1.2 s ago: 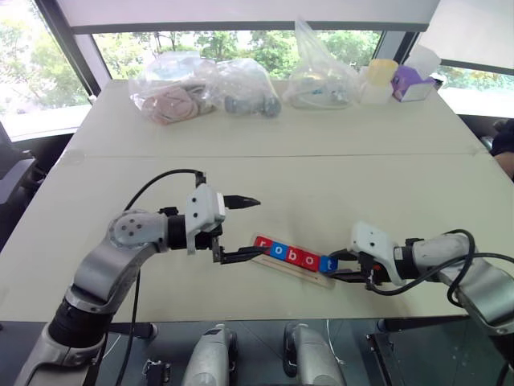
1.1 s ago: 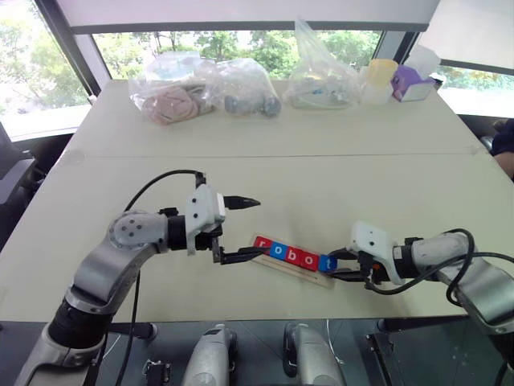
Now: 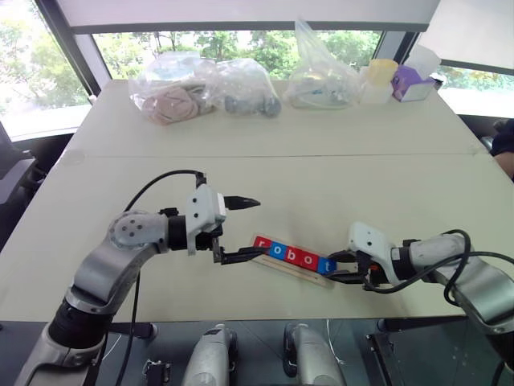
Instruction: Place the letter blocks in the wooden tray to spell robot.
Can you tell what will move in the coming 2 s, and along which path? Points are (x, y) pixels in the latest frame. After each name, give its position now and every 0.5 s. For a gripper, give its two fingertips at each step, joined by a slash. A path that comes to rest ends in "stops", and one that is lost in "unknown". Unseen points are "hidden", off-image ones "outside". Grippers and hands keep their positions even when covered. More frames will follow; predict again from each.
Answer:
right gripper: (327, 257)/(322, 276) (330, 244)/(325, 274) (336, 240)/(330, 277) (341, 237)/(334, 273) (348, 238)/(341, 273)

